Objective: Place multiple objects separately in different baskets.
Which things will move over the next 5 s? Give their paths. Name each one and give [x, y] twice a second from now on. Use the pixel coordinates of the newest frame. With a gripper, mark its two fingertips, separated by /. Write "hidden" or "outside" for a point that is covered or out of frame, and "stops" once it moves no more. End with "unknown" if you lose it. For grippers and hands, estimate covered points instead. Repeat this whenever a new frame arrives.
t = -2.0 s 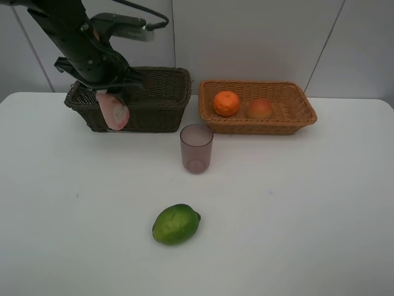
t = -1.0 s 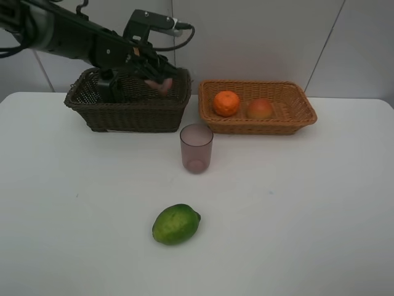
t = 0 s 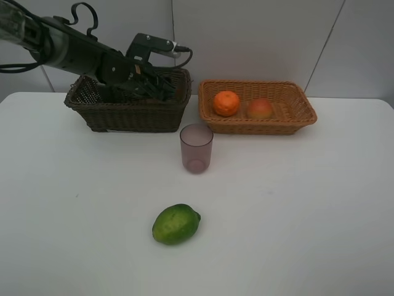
black robot gripper: [159, 104]/[174, 94] [149, 80]/[169, 74] [126, 75]/[164, 77] [130, 99]/[177, 106] [148, 121]/[190, 129] [155, 130]/[198, 133] [159, 135]/[200, 135] [161, 144]/[200, 142] [166, 152]/[195, 149] [176, 155]/[185, 151] [177, 155]/[183, 152]

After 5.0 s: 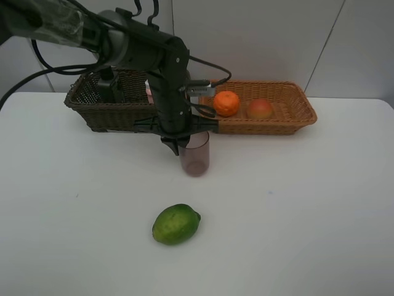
translucent purple cup: [195, 152] [179, 120] [159, 81] [118, 71] [114, 73] [117, 86] [123, 90] [130, 96] [135, 101] hidden hidden
black robot gripper: [177, 155]/[183, 152] [161, 119]/[168, 116] [142, 76]/[149, 74] [102, 67]/[109, 64] [100, 72]/[105, 68] [105, 85]/[111, 81] [106, 85]/[119, 84] [104, 86]/[131, 89] [109, 96]/[141, 101] [132, 134]/[149, 131] [154, 173]/[158, 162]

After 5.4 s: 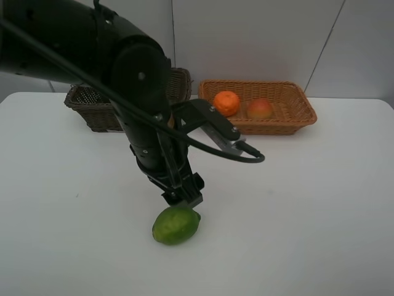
green lime: [176, 224] [176, 224] [176, 224] [176, 224] [176, 224] [176, 225] [177, 226] [178, 228] [179, 225] [181, 219] [198, 165]
black robot gripper: [172, 204]/[164, 187] [179, 221]/[167, 200] [178, 239]/[166, 211] [180, 246]/[166, 213] [181, 249]/[166, 214] [182, 252]/[166, 216] [181, 254]/[167, 219] [180, 251]/[169, 221] [181, 248]/[169, 217] [182, 242]/[171, 210] [202, 184]/[187, 157]

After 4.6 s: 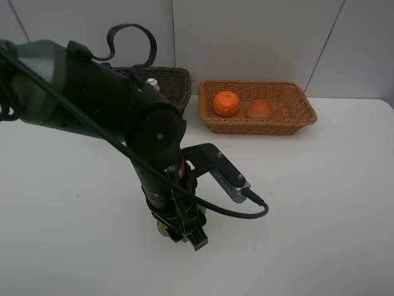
green lime: [181, 217] [209, 143] [248, 75] [253, 76] [251, 86] [250, 95] [248, 104] [246, 112] stops
red-orange peach: [260, 110] [260, 110] [260, 110] [260, 110] [260, 110] [260, 110] [264, 108] [268, 107] stops
black robot gripper: [182, 240]/[171, 208] [214, 161]/[199, 136] [255, 90]/[240, 70] [256, 95]/[247, 70] [254, 105]/[246, 80] [252, 116]/[245, 90] [253, 116]/[253, 93] [248, 105]/[257, 84] [167, 81]/[191, 68] [30, 56]/[78, 57] outside

